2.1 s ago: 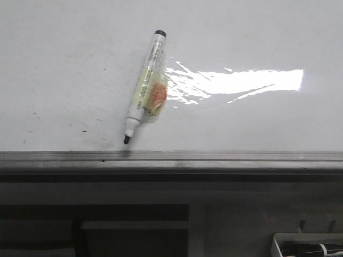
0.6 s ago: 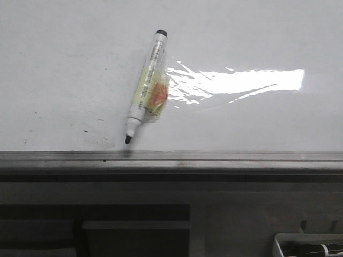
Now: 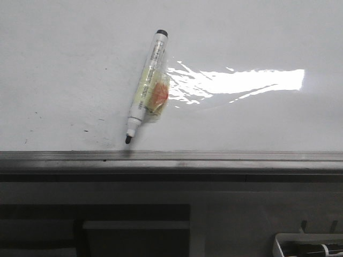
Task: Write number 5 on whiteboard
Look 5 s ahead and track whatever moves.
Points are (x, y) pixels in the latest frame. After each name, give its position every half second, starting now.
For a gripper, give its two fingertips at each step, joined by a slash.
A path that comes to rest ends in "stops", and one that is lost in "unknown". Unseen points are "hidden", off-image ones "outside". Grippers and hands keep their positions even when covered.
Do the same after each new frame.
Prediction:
white marker with taped red magnet: (147, 87) (147, 87) (148, 86) (150, 85) (163, 78) (202, 61) (228, 57) (228, 58) (217, 41) (228, 11) (222, 6)
left gripper: outside (115, 71)/(78, 71) (128, 93)/(102, 90) (138, 115)/(123, 106) (138, 123)/(128, 106) (152, 107)/(142, 82) (170, 111)/(160, 80) (170, 111)/(160, 80) outside outside outside
right gripper: outside outside outside outside outside (308, 37)/(320, 15) (269, 13)/(286, 7) (227, 49)/(241, 35) (218, 30)/(231, 21) (243, 2)/(256, 0) outside

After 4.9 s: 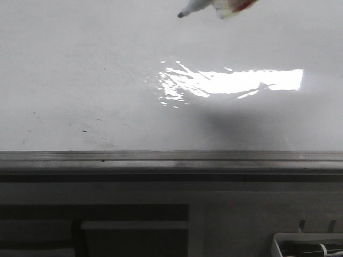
white marker with taped red magnet: (222, 2) (222, 26) (221, 50) (232, 63) (220, 97) (205, 69) (215, 42) (222, 46) (249, 40) (230, 32) (198, 25)
right gripper: outside outside (215, 51)/(228, 49) (228, 56)/(240, 53) (217, 89)/(228, 86) (204, 56)/(216, 55) (213, 30)/(225, 29) (218, 36)/(230, 34) (248, 29)/(259, 28) (236, 20)/(249, 17) (213, 11)/(227, 6)

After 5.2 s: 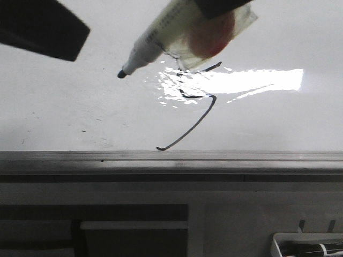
white marker with taped red magnet: (185, 22) (195, 30) (202, 42) (192, 37) (151, 38) (140, 59) (137, 66) (139, 72) stops
left gripper: (82, 45)/(62, 29) (162, 72)/(146, 46) (183, 96)/(164, 63) (177, 85)/(163, 67) (154, 42)/(156, 79) (166, 64)/(148, 96) (169, 66)/(147, 99) (169, 58)/(155, 94) (149, 14)/(83, 40) outside outside
right gripper: (204, 8)/(219, 1) (208, 17)/(222, 8) (208, 27)/(223, 17) (199, 17)/(217, 10) outside outside outside outside outside outside outside

